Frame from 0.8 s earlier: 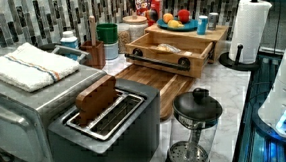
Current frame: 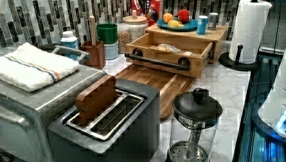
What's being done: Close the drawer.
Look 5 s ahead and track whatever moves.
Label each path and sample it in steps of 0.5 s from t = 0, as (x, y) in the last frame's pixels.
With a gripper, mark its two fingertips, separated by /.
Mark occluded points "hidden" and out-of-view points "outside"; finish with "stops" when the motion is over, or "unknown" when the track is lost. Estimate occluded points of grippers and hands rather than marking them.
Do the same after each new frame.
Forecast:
wooden drawer with black handle: (170, 53) (170, 53) (170, 53) (170, 53) (170, 53) (170, 53) (170, 53) (171, 52) (175, 49) (179, 46) (183, 43)
robot gripper: (143, 13)/(146, 13) (140, 21)/(144, 21) (138, 30)/(142, 30) (138, 40)/(142, 39) (147, 56)/(150, 56) (155, 73)/(157, 72) (156, 76)/(158, 75) (148, 62)/(150, 60) (149, 58)/(151, 57) (155, 55)/(157, 53) (161, 51)/(162, 50)

